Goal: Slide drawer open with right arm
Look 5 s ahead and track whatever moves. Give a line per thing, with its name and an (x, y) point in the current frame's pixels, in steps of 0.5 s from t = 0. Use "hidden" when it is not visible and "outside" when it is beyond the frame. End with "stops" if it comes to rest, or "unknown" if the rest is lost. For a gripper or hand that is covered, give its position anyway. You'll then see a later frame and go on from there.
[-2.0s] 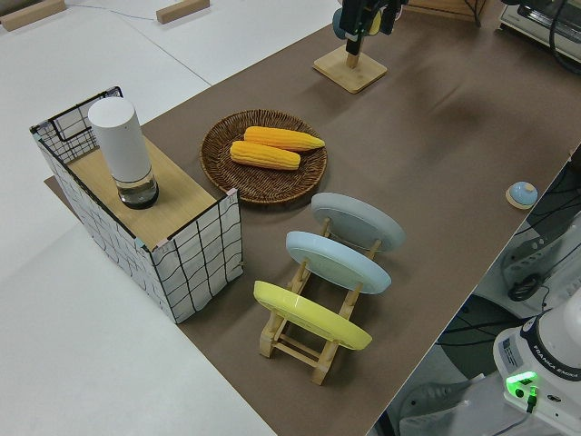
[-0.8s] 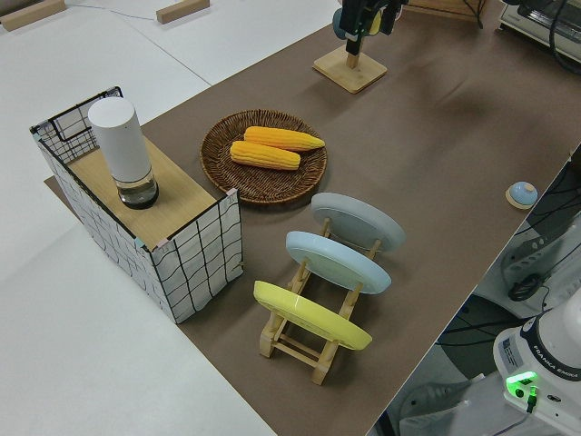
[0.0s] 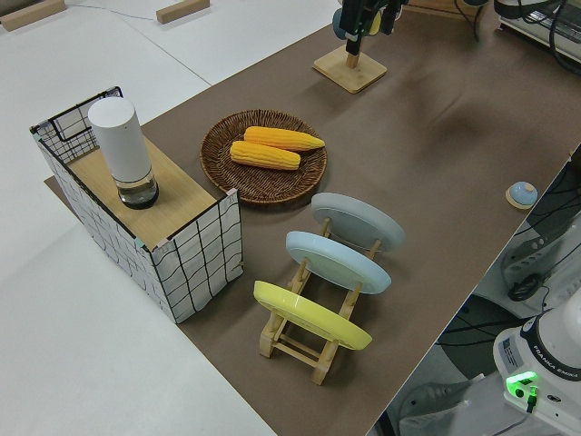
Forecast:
wooden drawer: hidden (454, 1) (456, 1) (460, 2) (463, 3) (466, 4) stops

